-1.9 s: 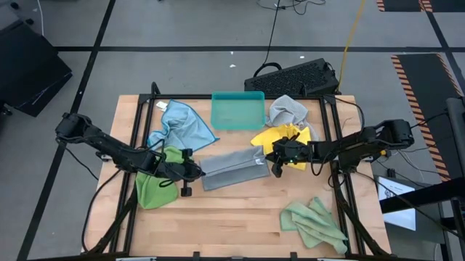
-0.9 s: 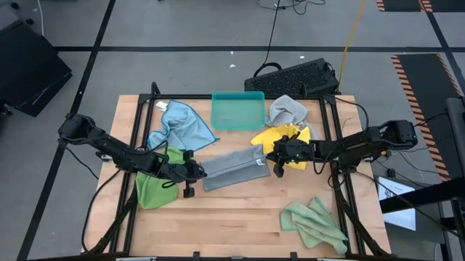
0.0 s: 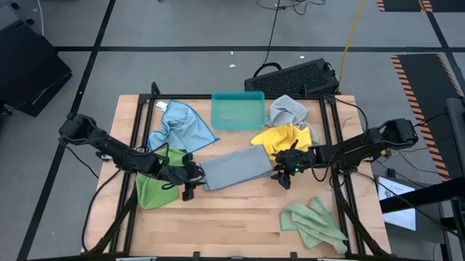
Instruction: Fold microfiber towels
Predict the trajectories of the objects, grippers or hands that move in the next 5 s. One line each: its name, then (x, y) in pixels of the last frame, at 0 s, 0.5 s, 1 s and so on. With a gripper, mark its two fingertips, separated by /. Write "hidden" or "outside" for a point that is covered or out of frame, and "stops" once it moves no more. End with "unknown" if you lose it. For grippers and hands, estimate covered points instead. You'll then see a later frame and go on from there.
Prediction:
robot's left gripper: (205, 176)/(205, 184) (206, 185)/(206, 196) (213, 186)/(212, 195) (213, 182)/(213, 182) (208, 176)/(208, 176) (208, 176)/(208, 177) (209, 176)/(209, 176) (207, 177)/(207, 178) (207, 181)/(206, 186) (209, 176)/(210, 182) (209, 191)/(209, 197)
robot's right gripper: (270, 177)/(272, 171) (267, 172)/(269, 165) (263, 175)/(265, 167) (267, 173)/(269, 165) (270, 175)/(271, 168) (272, 175)/(273, 173) (272, 173)/(272, 171) (272, 173)/(272, 171) (271, 173)/(272, 171) (264, 167)/(265, 165) (244, 172)/(245, 170)

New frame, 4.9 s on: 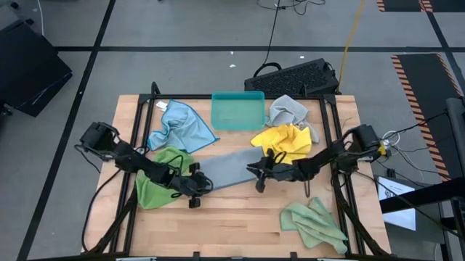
blue-gray microfiber towel: (232, 170) (228, 180) (229, 181) (229, 183) (228, 186) (227, 188) (225, 191) (226, 190) (231, 185) (236, 184) (239, 183)
robot's left gripper: (209, 186)/(209, 192) (210, 216)/(208, 222) (207, 201)/(206, 207) (204, 208)/(202, 213) (207, 204)/(204, 213) (203, 211)/(197, 221) (200, 212)/(196, 220) (200, 215)/(200, 215) (212, 204)/(212, 205) (217, 199)/(217, 199) (219, 201)/(219, 201)
robot's right gripper: (246, 168)/(247, 166) (247, 180)/(248, 178) (249, 181)/(250, 179) (250, 183)/(250, 181) (251, 185)/(251, 183) (251, 185)/(251, 183) (251, 183)/(251, 181) (250, 183)/(251, 181) (232, 192)/(233, 188) (218, 206)/(219, 196) (218, 204)/(219, 197)

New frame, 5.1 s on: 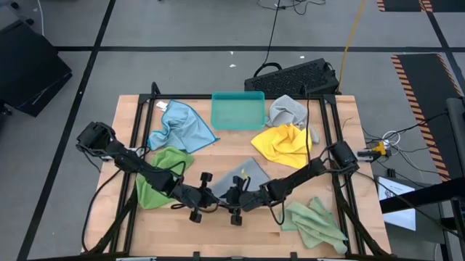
robot's left gripper: (219, 201)/(219, 201) (219, 200)/(218, 206) (205, 199)/(203, 212) (201, 196)/(200, 208) (204, 195)/(203, 209) (207, 192)/(207, 205) (206, 195)/(207, 202) (206, 200)/(206, 201) stops
robot's right gripper: (219, 205)/(219, 199) (219, 203)/(219, 202) (220, 203)/(220, 202) (220, 201)/(220, 201) (222, 197)/(222, 196) (222, 193)/(222, 193) (223, 193)/(223, 192) (224, 198)/(224, 197) (221, 203)/(222, 197) (222, 206)/(222, 204) (223, 208)/(222, 205)

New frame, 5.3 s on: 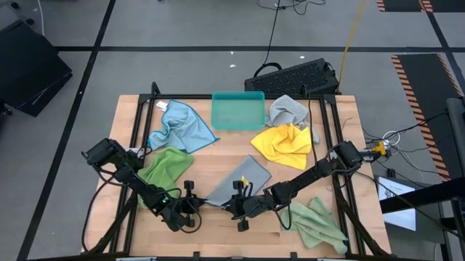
blue-gray microfiber towel: (238, 183) (229, 187) (220, 191) (222, 183) (226, 176) (225, 187) (226, 188) (226, 184) stops
robot's left gripper: (207, 200)/(207, 200) (206, 200)/(206, 201) (196, 196)/(196, 196) (205, 199)/(205, 199) (214, 178)/(214, 178) (212, 206)/(212, 206) (213, 199)/(213, 199) (209, 173)/(209, 173) (207, 184)/(207, 184) (208, 180)/(208, 180) (209, 173)/(209, 174)
robot's right gripper: (222, 208)/(222, 206) (221, 206)/(221, 206) (212, 192)/(212, 192) (220, 200)/(220, 200) (223, 167)/(223, 167) (233, 196)/(233, 196) (233, 190)/(233, 189) (231, 173)/(231, 172) (230, 182)/(230, 182) (231, 186)/(231, 186) (232, 177)/(232, 177)

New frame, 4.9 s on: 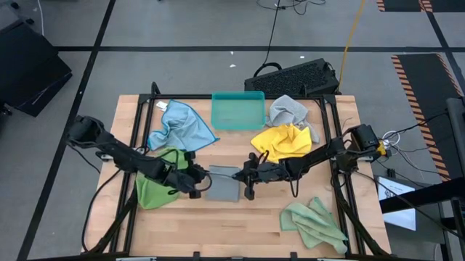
robot's left gripper: (209, 172)/(209, 172) (207, 190)/(207, 191) (202, 204)/(202, 205) (206, 210)/(206, 211) (205, 189)/(205, 190) (205, 178)/(205, 178) (204, 183)/(204, 184) (206, 178)/(206, 178) (204, 178)/(204, 179) (205, 168)/(206, 174) (206, 163)/(208, 172)
robot's right gripper: (232, 177)/(232, 177) (230, 182)/(230, 182) (231, 199)/(231, 199) (235, 203)/(235, 203) (232, 186)/(232, 186) (232, 178)/(232, 178) (232, 180)/(232, 180) (232, 175)/(232, 174) (232, 174)/(233, 173) (232, 175)/(234, 167) (231, 179)/(233, 171)

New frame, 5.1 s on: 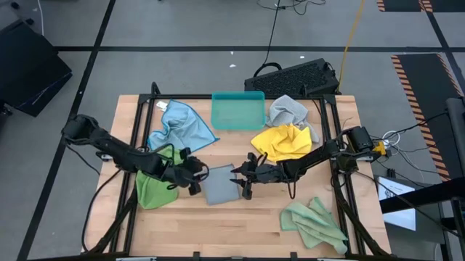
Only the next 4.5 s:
robot's left gripper: (206, 167)/(208, 174) (204, 167)/(206, 171) (209, 159)/(210, 164) (209, 173)/(210, 178) (208, 176)/(210, 180) (209, 175)/(210, 180) (207, 183)/(208, 188) (210, 197)/(210, 202) (214, 204)/(213, 209) (213, 202)/(212, 207)
robot's right gripper: (229, 179)/(231, 172) (217, 185)/(217, 184) (220, 183)/(220, 183) (215, 185)/(215, 185) (216, 175)/(216, 175) (218, 173)/(218, 173) (218, 182)/(218, 181) (227, 201)/(227, 201) (230, 205)/(230, 204) (231, 204)/(231, 204)

